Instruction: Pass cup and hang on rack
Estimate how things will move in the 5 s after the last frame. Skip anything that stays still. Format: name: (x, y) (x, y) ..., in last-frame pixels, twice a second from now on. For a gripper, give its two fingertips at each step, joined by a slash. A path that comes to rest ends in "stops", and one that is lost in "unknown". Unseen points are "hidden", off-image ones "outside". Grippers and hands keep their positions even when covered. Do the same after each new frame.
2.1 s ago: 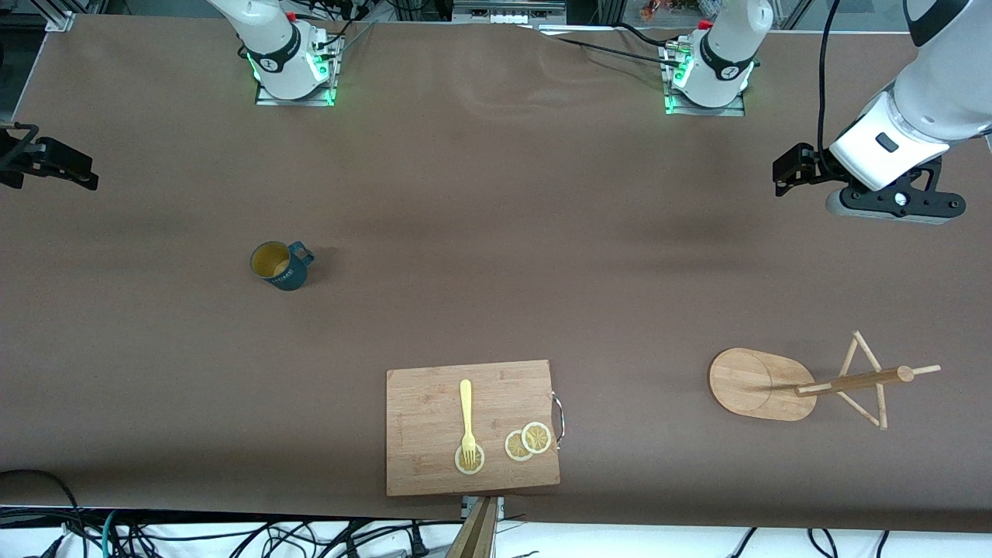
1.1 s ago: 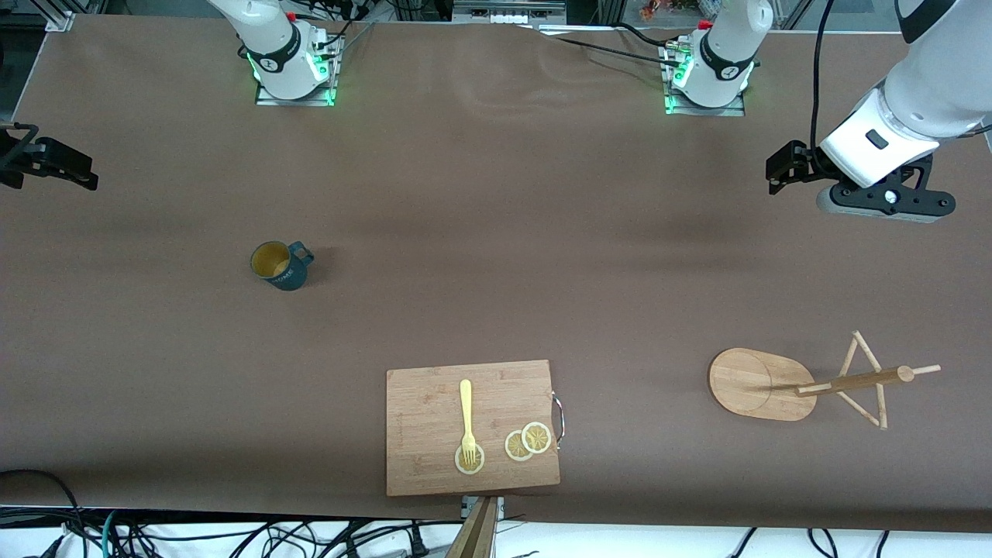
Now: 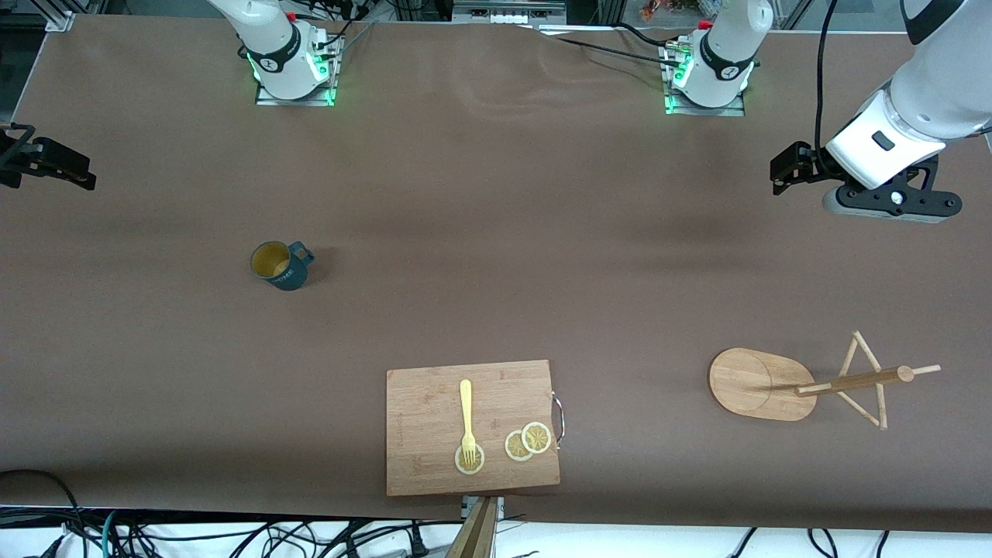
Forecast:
robot's right gripper: (22, 181)/(91, 184) (36, 194)/(102, 196) (93, 239)/(151, 239) (170, 283)/(219, 279) (206, 294)/(251, 288) (223, 287)/(265, 277) (227, 285)/(268, 273) (224, 286)/(265, 272) (227, 280)/(266, 265) (237, 274)/(264, 262) (256, 271)/(257, 270)

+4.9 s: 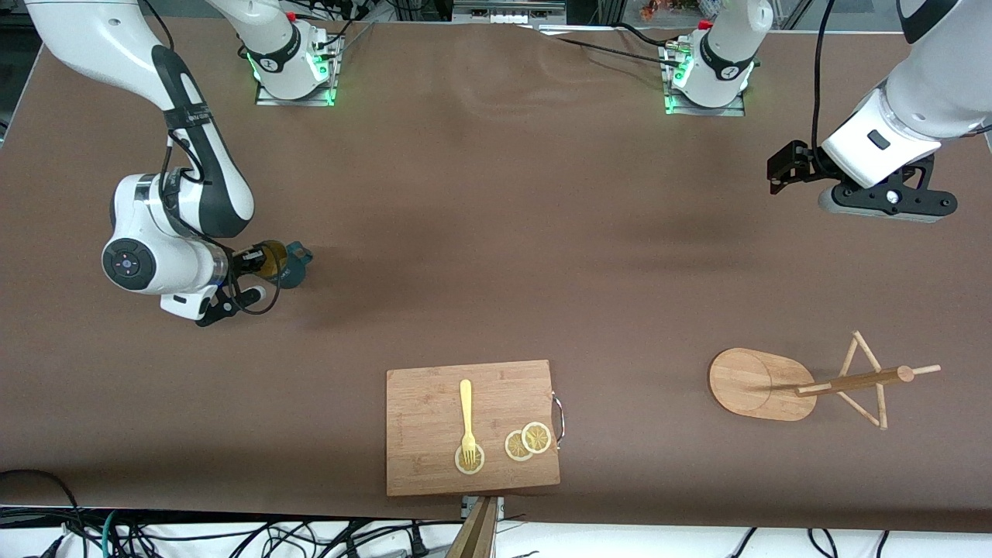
teal mug with yellow interior: (282, 263) (314, 283) (412, 287) (497, 276) (547, 243) (567, 235) stops
robot's left gripper: (774, 187)/(837, 195) (774, 187)/(837, 195) (774, 187)/(837, 195) (774, 187)/(836, 194) (774, 187)/(836, 194) (774, 187)/(836, 194) (773, 187)/(836, 194) (761, 189)/(822, 197) (733, 195)/(786, 213) (714, 205)/(747, 241) (673, 225)/(685, 267)
robot's right gripper: (250, 269)/(255, 267) (278, 284)/(279, 284) (380, 282)/(381, 282) (474, 264)/(475, 265) (525, 228)/(526, 229) (549, 221)/(550, 222) (550, 217)/(565, 222) (509, 218)/(553, 230) (399, 247)/(451, 251) (263, 276)/(320, 272) (118, 252)/(182, 250)

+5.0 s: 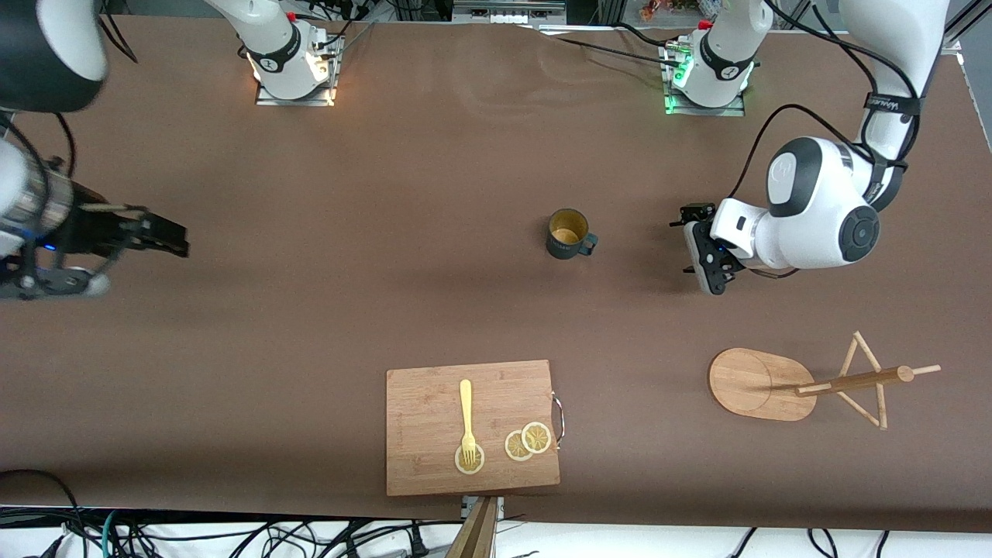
teal mug with yellow interior: (569, 234) (569, 234) (569, 234) (569, 234) (566, 234) (573, 238) (601, 238) (654, 234) (698, 228) (739, 236) (786, 254)
robot's left gripper: (672, 225)/(685, 267) (631, 227)/(632, 269) (607, 231)/(603, 270) (590, 225)/(587, 260) (580, 228)/(578, 251) (587, 241)/(587, 249) (611, 245)/(612, 254) (672, 232)/(672, 242) (713, 220)/(712, 229) (757, 215)/(754, 221) (801, 235)/(796, 237)
robot's right gripper: (117, 251)/(180, 249) (40, 194)/(105, 198) (6, 169)/(73, 178) (2, 170)/(71, 175) (5, 176)/(74, 180) (9, 178)/(78, 182) stops

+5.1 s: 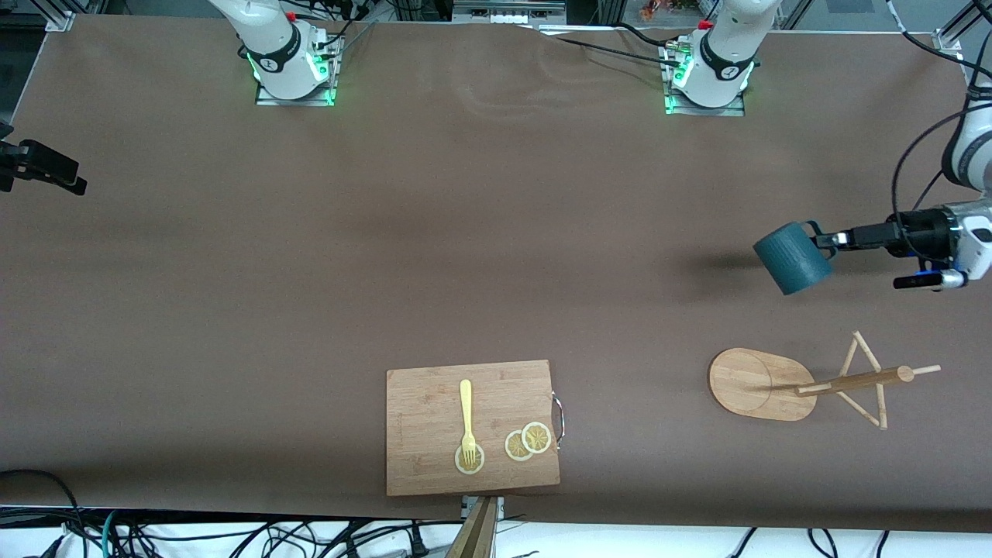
teal mug with yellow interior: (794, 257) (819, 294) (827, 314) (835, 319) (838, 326) (845, 333) (851, 341) stops
robot's left gripper: (811, 240)/(806, 242) (843, 281)/(836, 281) (852, 300)/(846, 298) (861, 303)/(854, 301) (858, 310)/(851, 308) (867, 316)/(859, 312) (875, 324)/(867, 320) (884, 318)/(861, 307) (854, 285)/(874, 282) (796, 262)/(847, 273) (772, 222)/(830, 238)

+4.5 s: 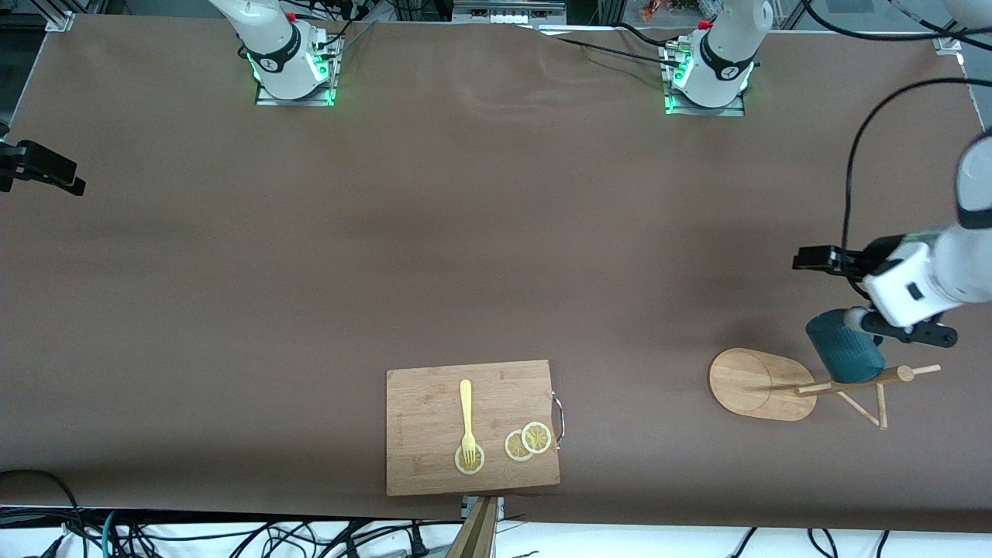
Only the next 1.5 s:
robot's left gripper: (796, 262)/(847, 273) (772, 222)/(830, 238) (780, 244)/(842, 255) (771, 233)/(827, 241)

